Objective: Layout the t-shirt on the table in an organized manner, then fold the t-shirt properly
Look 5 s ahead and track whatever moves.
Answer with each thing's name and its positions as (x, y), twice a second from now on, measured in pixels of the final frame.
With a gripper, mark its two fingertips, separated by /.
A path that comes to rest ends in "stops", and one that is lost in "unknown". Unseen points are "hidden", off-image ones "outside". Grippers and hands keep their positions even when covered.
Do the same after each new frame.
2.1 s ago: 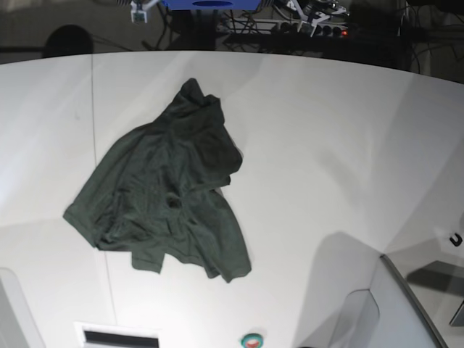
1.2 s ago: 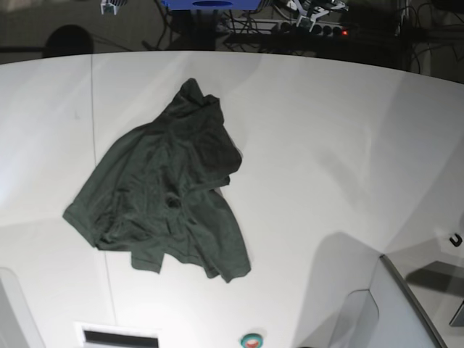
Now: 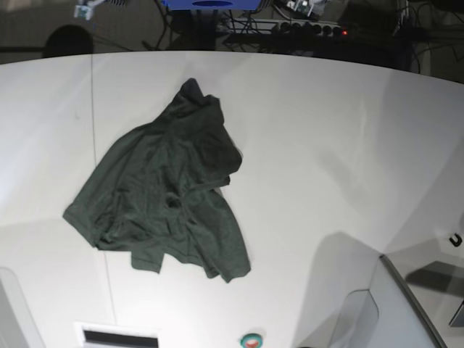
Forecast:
dark green t-shirt: (168, 190) (168, 190) (168, 190) (168, 190) (168, 190) (168, 190) (168, 190) (168, 189) (161, 184) (141, 172) (128, 164)
robot's left gripper: outside (335, 26)/(335, 26) (332, 110)/(332, 110) (300, 169)/(299, 168) (343, 138)/(333, 138) (361, 128)/(360, 128) (360, 124)/(360, 124) (360, 123)/(359, 123) (360, 125)/(360, 125) (359, 129)/(359, 129) (366, 126)/(351, 126)
robot's right gripper: (107, 2)/(107, 2) (84, 44)/(84, 44) (89, 174)/(81, 171) (107, 200)/(83, 192) (122, 208)/(96, 206) (170, 220)/(143, 224) (174, 213)/(149, 217) (165, 208)/(163, 208) (95, 162)/(93, 161) (44, 129)/(43, 129) (40, 156)/(16, 145)

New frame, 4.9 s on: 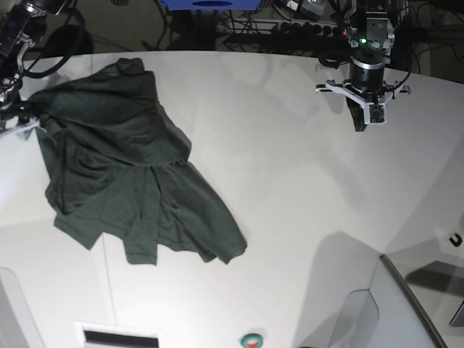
dark green t-shirt: (128, 164) (128, 164) (128, 164) (124, 167) (121, 171) (118, 173) (114, 171) (110, 167) (107, 165) stops
robot's left gripper: (360, 127)/(359, 127) (363, 123)/(359, 123) (361, 123)/(360, 123) (359, 119)/(359, 119) (359, 120)/(358, 120) (360, 119)/(359, 119) (360, 120)/(359, 120) (360, 122)/(359, 122) (361, 122)/(360, 122) (352, 133)/(320, 130) (352, 124)/(324, 122)
robot's right gripper: (29, 140)/(10, 129) (60, 211)/(36, 203) (46, 200)/(45, 200) (3, 233)/(0, 232) (47, 191)/(24, 186) (47, 178)/(35, 175) (18, 175)/(17, 174) outside (25, 187)/(1, 184) (72, 167)/(47, 171) (31, 178)/(9, 174)

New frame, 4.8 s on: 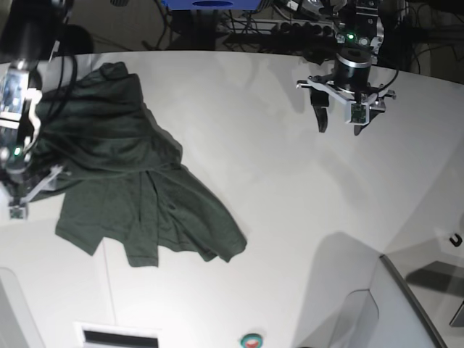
dark green t-shirt: (107, 165) (107, 165) (99, 164) (96, 164) (96, 164) (95, 164) (91, 166) (76, 174) (70, 177) (68, 175) (66, 170)
robot's left gripper: (354, 131)/(324, 128) (353, 119)/(326, 116) (354, 119)/(327, 116) (354, 119)/(327, 117) (355, 114)/(328, 111) (355, 116)/(328, 113) (355, 117)/(328, 114) (356, 117)/(329, 114) (355, 118)/(328, 115) (355, 121)/(328, 118) (354, 123)/(327, 120)
robot's right gripper: (51, 189)/(27, 187) (33, 169)/(12, 166) outside (76, 175)/(49, 179) (155, 175)/(124, 192) (152, 171)/(140, 177) (154, 185)/(153, 186) (63, 259)/(40, 259) (91, 170)/(66, 173) (102, 127)/(78, 130) (71, 112)/(45, 118)

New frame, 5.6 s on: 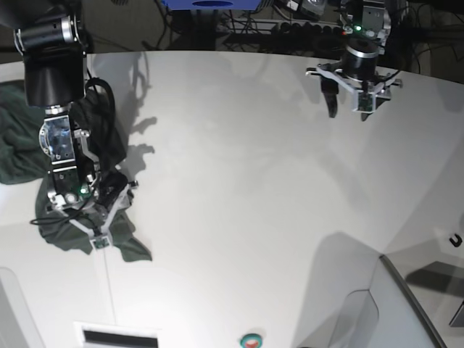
dark green t-shirt: (64, 165) (64, 165) (64, 170) (66, 178) (68, 181) (68, 181) (68, 182) (67, 182) (67, 181) (70, 178) (77, 172)
robot's left gripper: (362, 117)/(335, 114) (373, 107)/(347, 106) (374, 109)/(348, 107) (372, 108)/(346, 107) (311, 135)/(284, 128) (286, 138)/(263, 129) (300, 126)/(277, 116) stops
robot's right gripper: (120, 206)/(96, 212) (128, 194)/(112, 198) (124, 216)/(123, 217) (103, 304)/(88, 306) (90, 194)/(76, 197) (136, 176)/(111, 185) (145, 157)/(144, 157) (145, 181)/(119, 189) (134, 163)/(133, 163) (139, 145)/(138, 145) (146, 96)/(143, 98)

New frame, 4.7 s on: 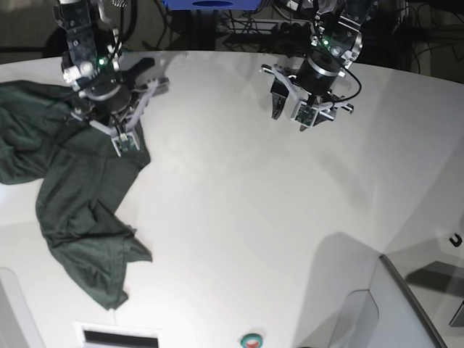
dark green t-shirt: (72, 176) (80, 170) (80, 170) (92, 166) (128, 154) (168, 144) (172, 150) (178, 167) (185, 181) (190, 181) (191, 181)
robot's left gripper: (300, 127)/(277, 117) (283, 142)/(260, 132) (149, 149)/(130, 132) (155, 149)/(141, 131) (245, 148)/(227, 134) (249, 175)/(228, 162) (210, 188)/(192, 173) (237, 195)/(219, 182) (321, 213)/(298, 208) (368, 169)/(345, 165) (383, 133)/(383, 133)
robot's right gripper: (140, 126)/(139, 127) (137, 102)/(119, 109) (13, 125)/outside (19, 123)/(7, 119) (52, 154)/(38, 154) (55, 144)/(40, 144) (69, 140)/(68, 140) (23, 163)/(22, 163) (26, 179)/(25, 179) (34, 188)/(16, 188) (38, 155)/(38, 155)

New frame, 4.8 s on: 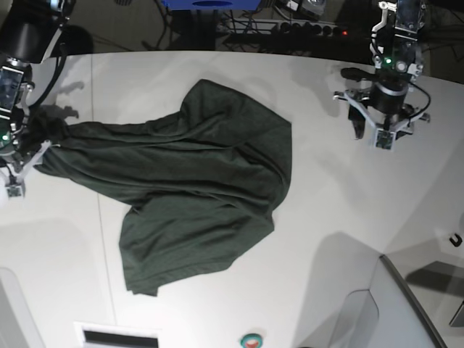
dark green t-shirt: (194, 181) (188, 181) (183, 181) (179, 181) (179, 181) (179, 180) (170, 173) (164, 170) (160, 167) (155, 163) (151, 159)
robot's left gripper: (383, 142)/(360, 136) (392, 124)/(392, 124) (398, 110)/(398, 110) (400, 114)/(400, 114) (426, 112)/(426, 112) (431, 110)/(431, 110) (430, 112)/(430, 112) (403, 116)/(403, 116) outside stops
robot's right gripper: (39, 166)/(23, 167) (39, 172)/(38, 172) (10, 227)/(9, 227) (130, 132)/(94, 135) (181, 120)/(151, 119) (158, 129)/(155, 128) (134, 98)/(133, 98) (112, 77)/(108, 77) (122, 104)/(99, 113) (132, 112)/(111, 124) (110, 96)/(108, 98)

